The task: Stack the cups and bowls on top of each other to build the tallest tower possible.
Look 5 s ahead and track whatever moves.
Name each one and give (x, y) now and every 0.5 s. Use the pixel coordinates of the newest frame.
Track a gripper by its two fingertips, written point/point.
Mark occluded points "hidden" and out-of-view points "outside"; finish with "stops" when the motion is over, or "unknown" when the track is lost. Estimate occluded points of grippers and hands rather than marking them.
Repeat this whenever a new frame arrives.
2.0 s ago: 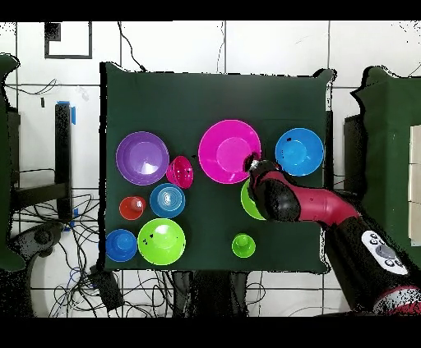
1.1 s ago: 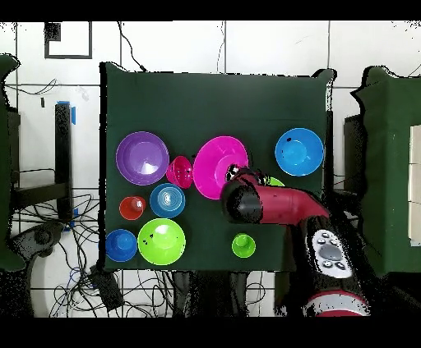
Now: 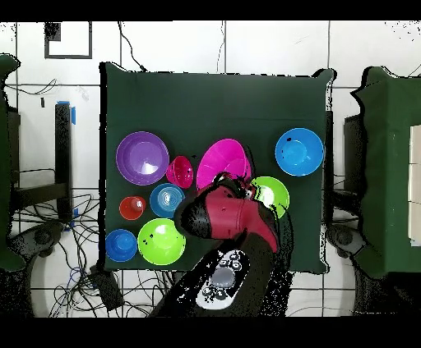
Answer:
large pink bowl: (224, 171) (249, 176) (258, 177) (266, 175) (275, 179) (294, 184) (307, 190) (315, 195) (319, 197) (308, 197) (295, 198)
gripper: (258, 180)/(258, 180) (281, 188)/(281, 188) (285, 188)/(285, 188) (291, 189)/(291, 189) (299, 192)/(299, 192) (311, 199)/(311, 199) (316, 205)/(316, 205) (322, 210)/(322, 210) (316, 209)/(316, 209) (307, 210)/(307, 210) (301, 210)/(301, 210)

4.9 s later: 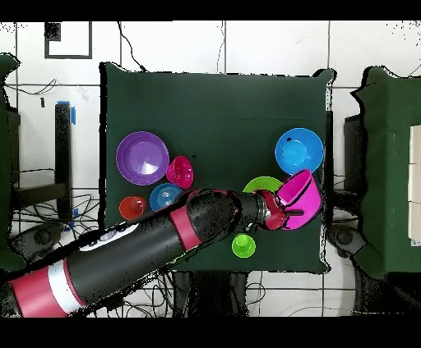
large pink bowl: (297, 200) (289, 192) (281, 183) (277, 179) (280, 184) (286, 194) (283, 190) (278, 185) (274, 180) (269, 173) (264, 167)
lime green bowl: (266, 200) (266, 200) (266, 200) (266, 200) (266, 200) (266, 200) (266, 200) (266, 200) (266, 196) (264, 188) (260, 181)
gripper: (303, 211)/(303, 211) (297, 204)/(297, 204) (289, 192)/(289, 192) (283, 187)/(283, 187) (282, 191)/(282, 191) (285, 202)/(285, 202) (281, 200)/(281, 200) (277, 193)/(277, 193) (274, 189)/(274, 189) (271, 182)/(271, 182) (270, 179)/(270, 179)

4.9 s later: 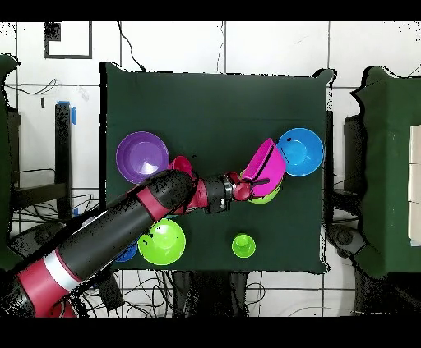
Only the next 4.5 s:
large pink bowl: (264, 168) (263, 165) (263, 164) (265, 164) (270, 167) (273, 174) (275, 181) (275, 181) (294, 195) (313, 208)
lime green bowl: (260, 181) (259, 180) (259, 180) (260, 181) (261, 183) (264, 190) (267, 195) (267, 195) (274, 195) (276, 194)

